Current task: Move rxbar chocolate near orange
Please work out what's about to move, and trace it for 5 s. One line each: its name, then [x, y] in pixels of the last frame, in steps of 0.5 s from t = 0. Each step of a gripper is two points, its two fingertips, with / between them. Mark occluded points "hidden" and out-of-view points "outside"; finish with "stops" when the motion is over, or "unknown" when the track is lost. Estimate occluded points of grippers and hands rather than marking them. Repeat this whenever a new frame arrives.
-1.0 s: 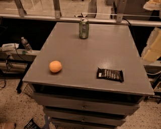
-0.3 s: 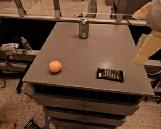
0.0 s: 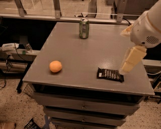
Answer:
black rxbar chocolate bar: [110, 75] [110, 75] [110, 75] [110, 75] [109, 72] [108, 69] [107, 68] [97, 69] [86, 69] [81, 70] [80, 70]
robot gripper with yellow fingers: [122, 73]/[121, 34] [116, 82]/[115, 49] [111, 88]/[112, 58] [108, 86]/[109, 62] [106, 80]/[107, 63] [104, 73]/[105, 62] [103, 70]/[104, 62] [93, 71]/[94, 62] [82, 72]/[83, 63] [78, 73]/[78, 65] [77, 74]/[77, 65]

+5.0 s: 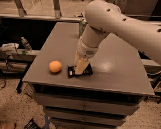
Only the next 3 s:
black rxbar chocolate bar: [80, 70] [76, 69] [73, 68] stops
robot gripper with yellow fingers: [77, 74]/[77, 65] [73, 71]/[73, 63] [70, 68]/[70, 61] [69, 67]/[69, 61] [72, 68]/[70, 57] [76, 72]/[72, 52] [81, 75]/[74, 46]

